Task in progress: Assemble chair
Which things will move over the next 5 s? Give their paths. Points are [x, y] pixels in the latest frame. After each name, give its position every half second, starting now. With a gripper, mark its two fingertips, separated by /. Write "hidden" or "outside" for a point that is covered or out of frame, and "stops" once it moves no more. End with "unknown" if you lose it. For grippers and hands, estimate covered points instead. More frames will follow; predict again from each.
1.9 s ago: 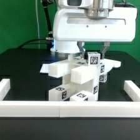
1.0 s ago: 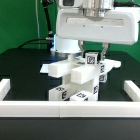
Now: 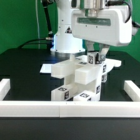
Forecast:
white chair assembly: [83, 78] [83, 78] [83, 78] [83, 78] [83, 78] [83, 77] [83, 77] [83, 77] [84, 77] [87, 77] [88, 76]
gripper: [93, 58]/[99, 60] [88, 57]/[107, 62] [86, 58]/[111, 61] [85, 59]/[110, 60] [84, 60]/[108, 59] [90, 60]/[101, 59] [90, 60]/[100, 59] [90, 59]/[101, 60] [91, 59]/[102, 60] [92, 59]/[102, 61] [89, 58]/[108, 61]

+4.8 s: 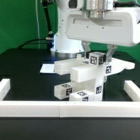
white chair assembly: [88, 76] [88, 76] [88, 76] [88, 76] [88, 76] [89, 76] [94, 75] [96, 75] stops
gripper: [93, 59]/[102, 61] [87, 58]/[111, 61] [87, 60]/[112, 60] [87, 60]/[110, 59] [86, 61]/[105, 59] [91, 60]/[99, 59] [90, 60]/[100, 60] [86, 59]/[103, 60] [83, 55]/[108, 56] [84, 50]/[108, 50] [83, 50]/[105, 50]

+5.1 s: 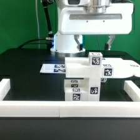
gripper: [83, 50]/[105, 50] [82, 50]/[104, 50] [85, 55]/[105, 55] [85, 56]/[106, 56] [86, 62]/[106, 62] [86, 62]/[106, 63] [89, 62]/[109, 64] [90, 62]/[109, 65] [90, 65]/[109, 68] [91, 67]/[110, 70] [91, 69]/[109, 72]

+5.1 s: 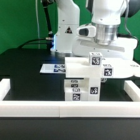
white tagged cube nut: [102, 77] [101, 77] [99, 77] [97, 76] [96, 72] [93, 59] [92, 49] [93, 48] stops
gripper: [90, 69]/[109, 73] [90, 70]/[108, 74] [93, 71]/[104, 74] [95, 72]/[103, 73] [93, 69]/[101, 70] [89, 53]/[97, 53] [89, 45]/[98, 45] [88, 43]/[98, 43] [87, 42]/[97, 42] [87, 43]/[97, 43] [87, 43]/[96, 43]

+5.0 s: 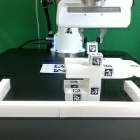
white tagged cube nut: [96, 60] [96, 60] [95, 60] [95, 60] [95, 60] [94, 60] [92, 59] [92, 59] [93, 59] stops
white tagged cube nut: [92, 47] [93, 48] [92, 48] [92, 48] [91, 49] [91, 49] [92, 49] [91, 50] stops
gripper: [87, 43]/[96, 43] [86, 43]/[96, 43] [87, 44]/[97, 44] [85, 44]/[95, 44] [85, 44]/[95, 44] [86, 44]/[95, 44] [86, 45]/[95, 45] [85, 46]/[95, 46] stops

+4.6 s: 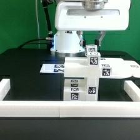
gripper: [85, 46]/[95, 46] [85, 46]/[95, 46] [86, 46]/[96, 46] [87, 45]/[96, 47] [89, 45]/[97, 47] [84, 44]/[103, 48] [82, 46]/[105, 47] [81, 49]/[103, 48] [82, 50]/[102, 48] [87, 49]/[96, 48] [87, 49]/[97, 49]

